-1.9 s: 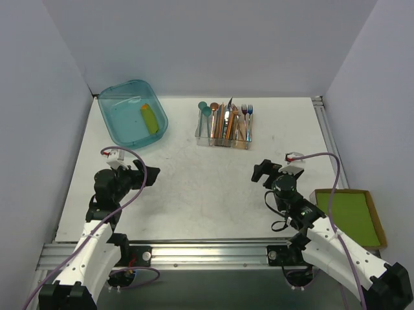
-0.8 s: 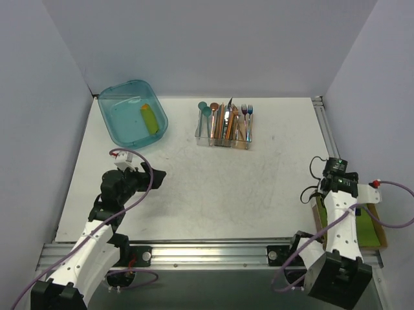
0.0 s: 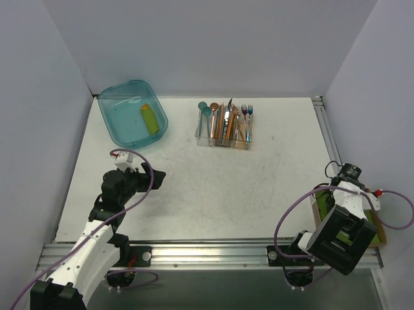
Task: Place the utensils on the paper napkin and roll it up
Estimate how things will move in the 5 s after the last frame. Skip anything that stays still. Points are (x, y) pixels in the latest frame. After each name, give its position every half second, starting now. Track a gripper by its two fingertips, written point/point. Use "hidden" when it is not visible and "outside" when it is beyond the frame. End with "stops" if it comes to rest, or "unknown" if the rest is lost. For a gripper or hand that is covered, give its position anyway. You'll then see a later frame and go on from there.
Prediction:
green paper napkin: (347, 218) (346, 212) (337, 195) (274, 167) (233, 164) (220, 168) (222, 175) (225, 180) (222, 180) stops
robot's right gripper: (332, 203)/(332, 209) (335, 204)/(335, 204) (330, 180)/(330, 180) (271, 161)/(271, 161) (226, 171)/(226, 171) (217, 164)/(217, 164) (209, 159)/(216, 162) (225, 178)/(225, 178) (218, 192)/(218, 192) (212, 183)/(213, 184) (208, 124)/(215, 125)

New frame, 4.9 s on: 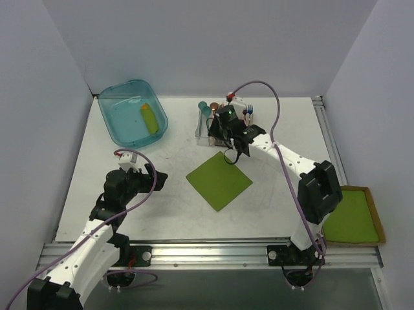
teal plastic spoon: (207, 121) (207, 121) (207, 121) (207, 121) (207, 121) (207, 117) (211, 107) (215, 146) (216, 167) (219, 171) (219, 171)
robot's right gripper: (211, 130)/(217, 132) (206, 120)/(211, 120) (207, 121)/(212, 122) (204, 122)/(208, 122) (205, 125)/(206, 126) (204, 113)/(206, 113) (208, 110)/(209, 110) (216, 163)/(218, 164) (215, 168)/(216, 168) (218, 171)/(219, 171) (216, 171)/(221, 171)

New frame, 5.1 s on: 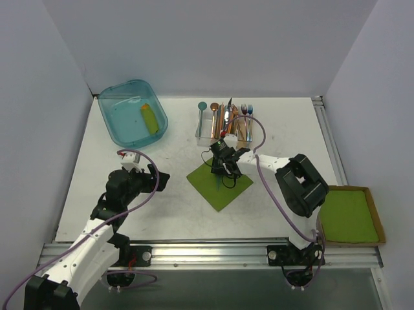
copper fork: (240, 124) (240, 124) (240, 124) (240, 124) hidden (240, 124) (240, 124) (240, 124) (240, 124) (242, 122) (243, 114)
robot's right gripper: (216, 171)/(221, 171) (228, 167)/(230, 168) (231, 182)/(231, 182) (229, 187)/(231, 187) (232, 136)/(234, 136) (236, 124)/(239, 124) (239, 123)/(242, 123) (237, 121)/(239, 121) (238, 122)/(239, 122) (239, 121)/(239, 121) (240, 111)/(241, 111)

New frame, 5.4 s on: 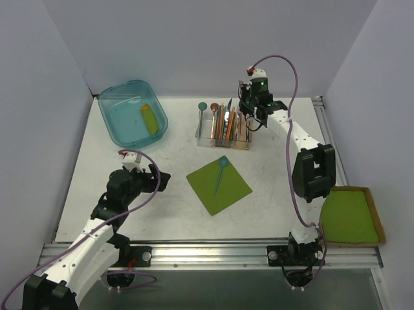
copper fork: (245, 107) (233, 124) (222, 136) (211, 141) (207, 143) (207, 147) (209, 160) (213, 169) (215, 171) stops
robot's left gripper: (153, 174)/(170, 175) (169, 172)/(184, 175) (193, 154)/(204, 161) (204, 151)/(211, 156) (207, 151)/(211, 154) (210, 153)/(210, 153) (211, 165)/(211, 165) (212, 174)/(212, 174) (215, 178)/(215, 178) (213, 179)/(218, 180) (211, 175)/(219, 177)
robot's right gripper: (240, 103)/(240, 103) (232, 124)/(232, 124) (218, 136)/(219, 136) (210, 140)/(210, 140) (206, 141)/(206, 141) (206, 144)/(209, 143) (228, 138)/(235, 138) (245, 142)/(252, 144) (247, 145)/(254, 147) (249, 146)/(256, 148) (246, 145)/(252, 147)

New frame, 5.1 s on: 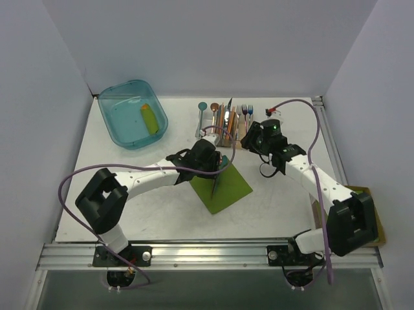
blue knife: (217, 123) (217, 123) (217, 123) (217, 123) (217, 123) (217, 123) (217, 122) (220, 116) (222, 111) (224, 122) (217, 136)
robot's left gripper: (209, 171)/(219, 173) (186, 158)/(199, 158) (173, 170)/(188, 170) (171, 169)/(185, 170) (171, 169)/(185, 169) (171, 168)/(185, 169) (171, 168)/(185, 169) (172, 165)/(186, 166) (180, 149)/(198, 151) (199, 138)/(212, 142) (212, 137)/(219, 139)
robot's right gripper: (242, 142)/(248, 144) (225, 127)/(233, 129) (214, 122)/(223, 124) (211, 120)/(219, 122) (213, 119)/(217, 121) (216, 120)/(216, 120) (216, 120)/(217, 120) (219, 113)/(219, 113) (222, 107)/(223, 107) (224, 120)/(225, 120) (217, 133)/(217, 133)

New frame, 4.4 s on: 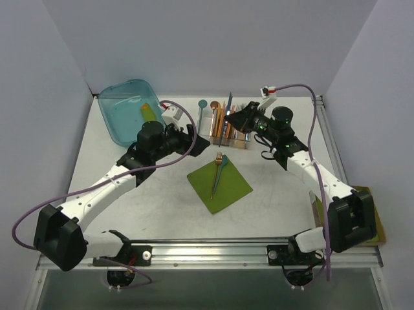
green paper napkin: (219, 185) (219, 185) (219, 185) (219, 185) (219, 185) (219, 185) (219, 185) (219, 184) (217, 184) (215, 187) (212, 190)
blue knife: (225, 119) (218, 133) (216, 138) (215, 139) (214, 141) (216, 165) (221, 177) (223, 177) (223, 179) (222, 182) (221, 185)
robot's left gripper: (195, 139)/(210, 142) (211, 138)/(219, 141) (216, 135)/(221, 137) (219, 138)/(221, 139) (217, 145)/(217, 145) (221, 178)/(222, 178) (221, 177)/(223, 177) (219, 177)/(224, 177) (213, 175)/(221, 176) (187, 176)/(195, 176) (163, 178)/(179, 176)
robot's right gripper: (225, 117)/(225, 117) (218, 131)/(218, 131) (217, 133)/(217, 133) (217, 133)/(217, 133) (224, 133)/(229, 133) (241, 157)/(244, 158) (241, 168)/(244, 169) (235, 180)/(238, 181) (235, 186)/(235, 186) (225, 209)/(226, 210) (192, 202)/(201, 197)

